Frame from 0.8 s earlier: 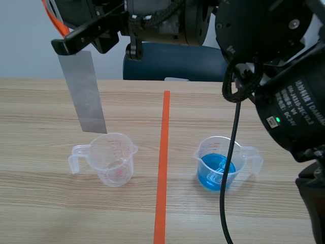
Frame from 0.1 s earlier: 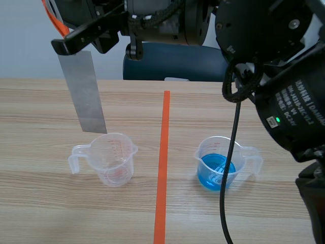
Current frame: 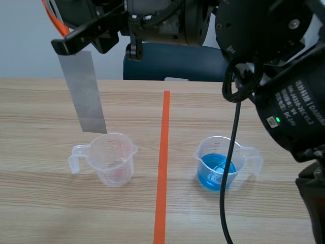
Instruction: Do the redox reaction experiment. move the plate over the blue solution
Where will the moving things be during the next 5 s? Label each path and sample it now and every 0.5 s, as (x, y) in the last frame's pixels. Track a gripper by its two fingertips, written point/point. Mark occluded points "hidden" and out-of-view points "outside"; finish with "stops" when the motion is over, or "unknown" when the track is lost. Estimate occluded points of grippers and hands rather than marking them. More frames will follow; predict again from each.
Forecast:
metal plate with orange ribbon: (84, 89) (84, 89) (114, 82) (141, 84) (166, 84) (197, 83) (223, 87) (237, 98) (245, 97) stops
robot's left gripper: outside outside outside outside outside outside outside (29, 161)/(29, 161) (89, 154)/(89, 154) (112, 139)/(112, 139) (141, 120)/(141, 120)
robot's right gripper: (59, 1)/(61, 0) (60, 1)/(61, 0) (99, 0)/outside (137, 4)/(138, 4) outside outside outside (252, 15)/(252, 14) (260, 12)/(260, 12) (263, 7)/(263, 6) (263, 7)/(263, 6)

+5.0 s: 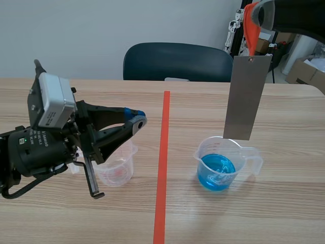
robot's left gripper: (141, 120)/(141, 120) (167, 121)/(167, 121) (176, 121)/(176, 121) (184, 121)/(184, 121) (187, 128)/(187, 128) (193, 130)/(193, 130) (193, 131)/(193, 131) (197, 141)/(197, 141) stops

